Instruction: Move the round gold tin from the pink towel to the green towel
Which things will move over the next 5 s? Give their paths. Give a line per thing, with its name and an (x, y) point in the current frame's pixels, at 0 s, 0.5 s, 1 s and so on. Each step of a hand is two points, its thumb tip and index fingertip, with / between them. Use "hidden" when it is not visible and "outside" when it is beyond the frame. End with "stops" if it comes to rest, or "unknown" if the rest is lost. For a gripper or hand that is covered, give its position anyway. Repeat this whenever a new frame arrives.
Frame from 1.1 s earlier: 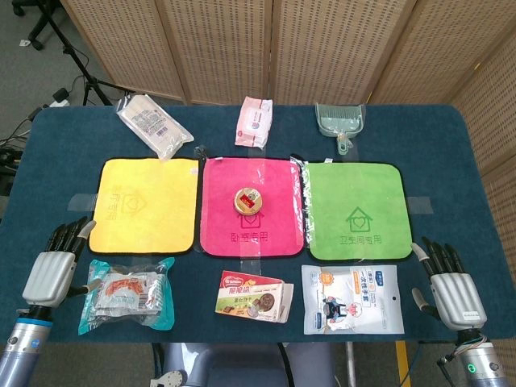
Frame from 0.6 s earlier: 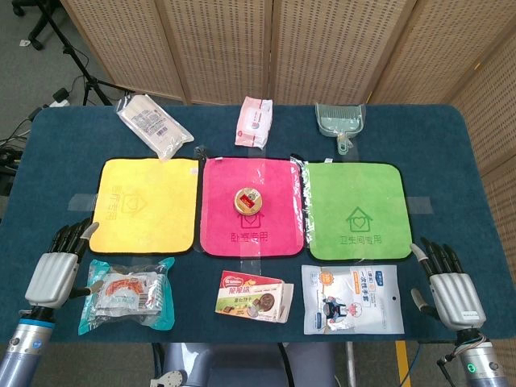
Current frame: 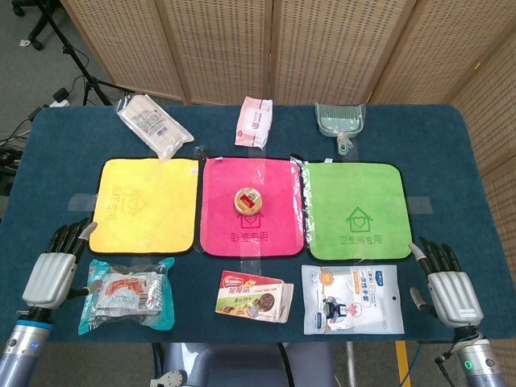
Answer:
round gold tin: (248, 202) (248, 202) (248, 202) (248, 202) (248, 202) (248, 202) (248, 202) (248, 202) (249, 201) (261, 197) (272, 193)
right robot hand: (412, 289)/(410, 244) (404, 282)/(399, 239) (358, 245)/(343, 208) (306, 226)/(291, 196) (261, 222)/(248, 200) (241, 222)/(228, 206) (236, 223)/(223, 207) (236, 223)/(225, 206) (241, 219)/(232, 205) (252, 217)/(244, 202) (262, 214)/(256, 198)

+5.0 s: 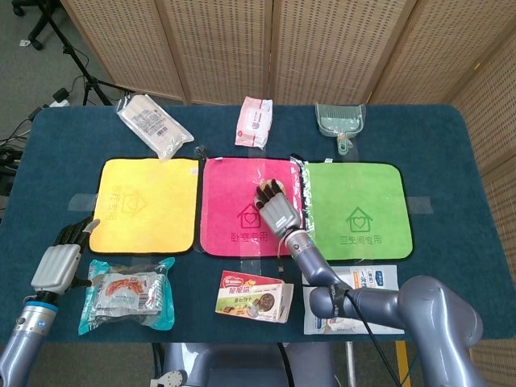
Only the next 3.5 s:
round gold tin: (272, 193) (283, 187) (295, 185) (312, 181) (327, 181) (335, 182) stops
right robot hand: (262, 214)/(256, 198) (271, 210)/(266, 193) (281, 206)/(277, 190) (298, 202)/(294, 186) (310, 199)/(308, 184) (315, 200)/(314, 185) (280, 195)/(272, 173) (321, 223)/(306, 187)

